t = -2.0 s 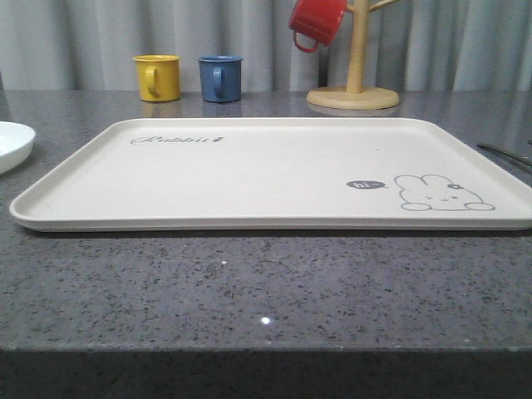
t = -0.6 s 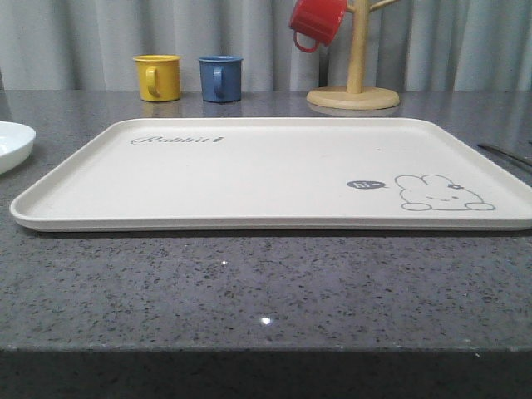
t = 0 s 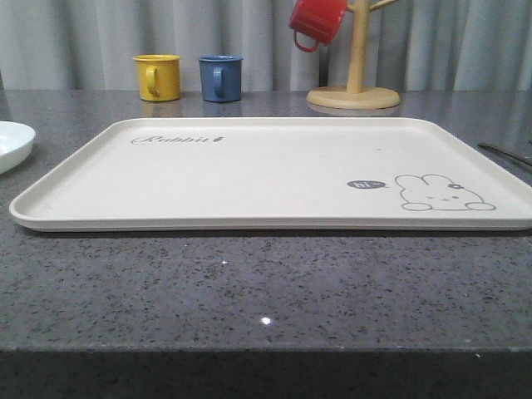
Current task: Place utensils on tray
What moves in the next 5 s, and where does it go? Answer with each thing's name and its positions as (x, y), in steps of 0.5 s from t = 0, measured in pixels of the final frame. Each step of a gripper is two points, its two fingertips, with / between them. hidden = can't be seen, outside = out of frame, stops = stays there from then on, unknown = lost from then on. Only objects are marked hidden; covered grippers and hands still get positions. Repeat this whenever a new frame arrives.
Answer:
white plate: (13, 145) (13, 145) (13, 145) (13, 145) (15, 128) (47, 112) (116, 137) (184, 162) stops
robot's left gripper: outside outside outside outside outside outside (116, 101)/(117, 100) (113, 132)/(119, 130) (95, 67)/(118, 60) outside outside

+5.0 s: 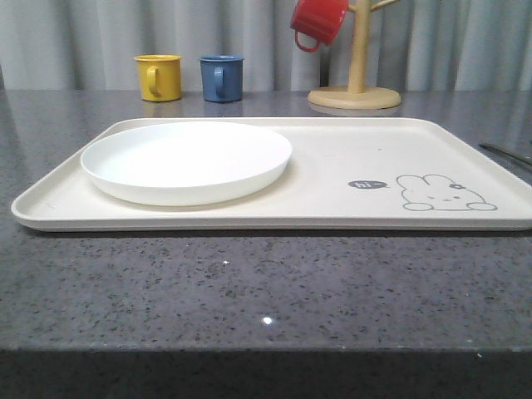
metal fork: (511, 155) (511, 155) (511, 155) (511, 155) (511, 155) (512, 146) (516, 95) (448, 113) (356, 153) (344, 172) (341, 175)
robot's right gripper: outside outside outside outside outside outside outside (454, 74)/(463, 74) (354, 137)/(362, 139) (345, 161)/(352, 162) (329, 155)/(364, 161)

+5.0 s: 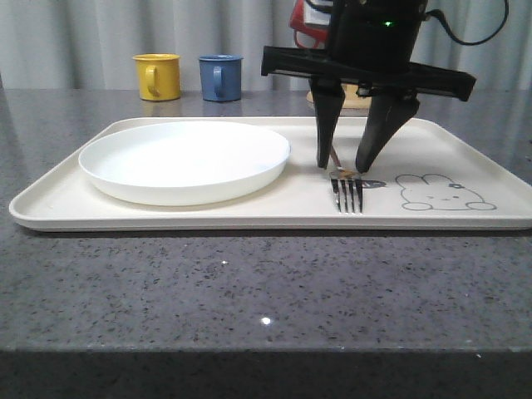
pair of metal chopsticks: hidden hidden hidden hidden hidden (425, 88) (401, 140) (394, 158) (387, 175) stops
robot's right gripper: (329, 154)/(365, 160) (511, 29)/outside outside outside outside (522, 71)/outside (407, 146)/(426, 149) (395, 172)/(414, 175) (395, 120)/(433, 124) outside outside

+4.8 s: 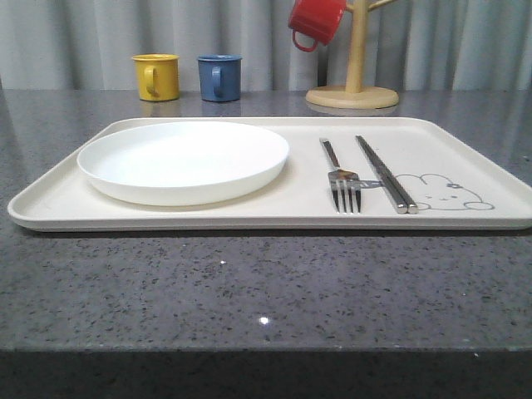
metal spoon: hidden hidden hidden hidden hidden hidden (517, 63) (488, 121) (462, 171) (457, 174) (451, 177)
robot's right gripper: outside outside outside outside outside outside outside (444, 104)/(453, 105) (447, 153)/(456, 154) (436, 151)/(446, 152) (424, 141)/(454, 145)

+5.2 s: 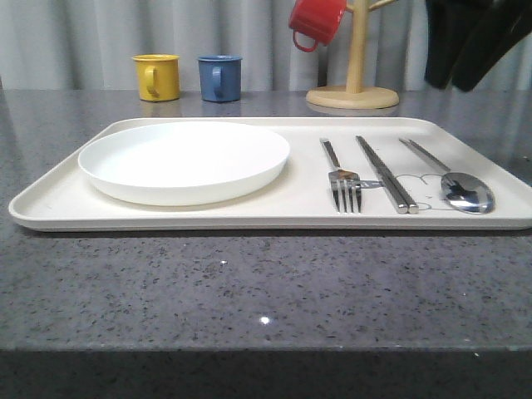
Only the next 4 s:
robot's right gripper: (439, 79)/(470, 82) outside outside outside outside outside outside outside outside

